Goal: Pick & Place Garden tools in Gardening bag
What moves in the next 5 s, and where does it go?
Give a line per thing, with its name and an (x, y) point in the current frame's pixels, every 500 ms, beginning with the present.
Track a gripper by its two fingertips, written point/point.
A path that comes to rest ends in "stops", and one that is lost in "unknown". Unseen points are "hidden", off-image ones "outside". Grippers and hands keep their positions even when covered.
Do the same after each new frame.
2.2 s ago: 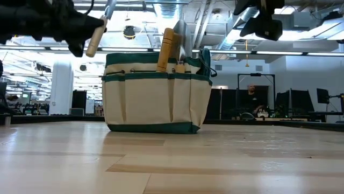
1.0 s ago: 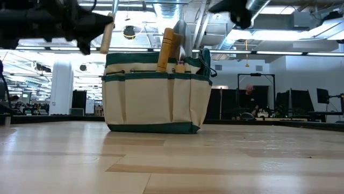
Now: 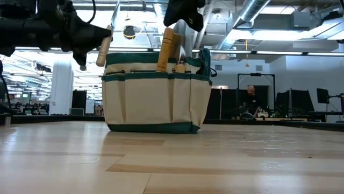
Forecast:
small trowel with light wooden handle: (109, 33) (119, 37) (121, 42) (120, 42) (119, 42) (119, 42) (118, 43) (117, 44) (116, 45) (110, 42) (103, 39)
left gripper: (111, 32)/(108, 34) (122, 39)/(118, 40) (121, 45)/(118, 46) (120, 46)/(117, 47) (119, 47)/(116, 48) (119, 47)/(116, 48) (118, 46)/(116, 47) (117, 43)/(115, 44) (116, 41)/(114, 42) outside outside
right gripper: (166, 26)/(164, 24) (166, 27)/(164, 25) (170, 29)/(168, 26) (152, 20)/(151, 18) (136, 15)/(136, 12) (132, 21)/(128, 13) (130, 24)/(125, 15) (130, 23)/(127, 20) (131, 24)/(128, 20) (127, 16)/(124, 13) (121, 7)/(119, 4)

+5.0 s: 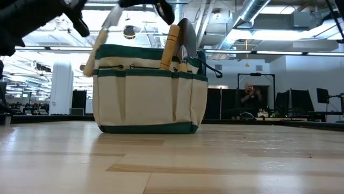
small trowel with light wooden handle: (103, 39) (102, 27) (112, 36) (111, 44) (110, 51) hidden hidden hidden hidden hidden hidden
right gripper: (121, 7)/(119, 4) outside (121, 5)/(118, 2) (118, 19)/(115, 16) (115, 32)/(112, 30) (113, 37)/(106, 32) (112, 37)/(100, 25) (120, 45)/(114, 41) (124, 38)/(119, 36) (125, 26)/(121, 23) (126, 17)/(122, 13)

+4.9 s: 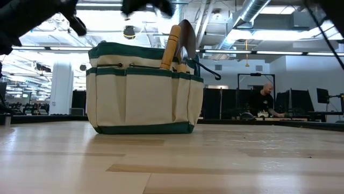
left gripper: outside outside (104, 13)/(102, 14) (103, 25)/(101, 25) (102, 36)/(100, 36) (96, 37)/(93, 37) (79, 22)/(77, 22) (70, 14)/(68, 13) (71, 17)/(69, 16) stops
right gripper: (126, 17)/(122, 13) outside outside outside outside (263, 38)/(264, 36) (263, 55)/(264, 52) (263, 65)/(264, 63) stops

